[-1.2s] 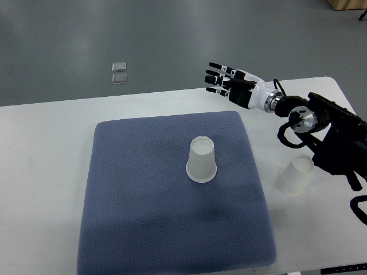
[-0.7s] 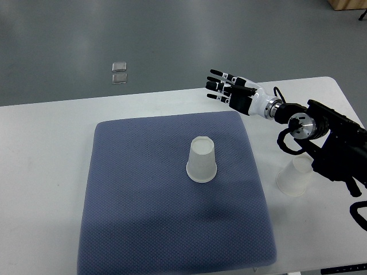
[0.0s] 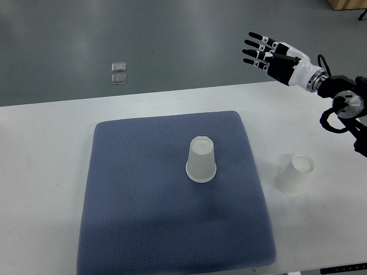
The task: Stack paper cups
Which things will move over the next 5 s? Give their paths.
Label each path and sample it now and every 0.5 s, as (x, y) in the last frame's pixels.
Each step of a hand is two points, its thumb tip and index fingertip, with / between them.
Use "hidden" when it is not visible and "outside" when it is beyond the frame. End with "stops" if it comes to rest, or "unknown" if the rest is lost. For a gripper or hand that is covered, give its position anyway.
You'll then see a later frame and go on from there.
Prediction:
white paper cup: (295, 175) (295, 175) (295, 175) (295, 175) (295, 175) (295, 175) (295, 175) (294, 175) (291, 173) (269, 151) (243, 124)
black and white robot hand: (256, 55)/(249, 34) (284, 94)/(268, 63) (305, 136)/(280, 99) (315, 180)/(282, 148) (311, 184)/(281, 151) (309, 180)/(280, 147) (308, 182)/(279, 148) (305, 181)/(279, 153) (298, 180)/(278, 159) (276, 156)/(256, 139) (251, 127)/(230, 112)

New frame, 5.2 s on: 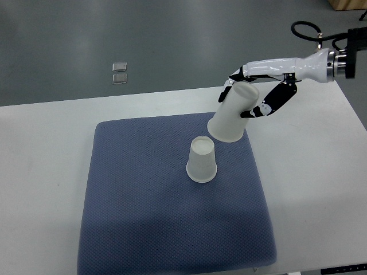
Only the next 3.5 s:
white paper cup: (232, 113) (214, 121) (205, 131) (199, 142) (199, 151) (201, 155) stops
black and white robot hand: (241, 115)/(219, 101) (221, 125)/(199, 112) (211, 134)/(190, 123) (208, 144)/(176, 122) (213, 136)/(180, 102) (225, 106)/(207, 68) (235, 81)/(229, 61) (233, 84)/(230, 71)

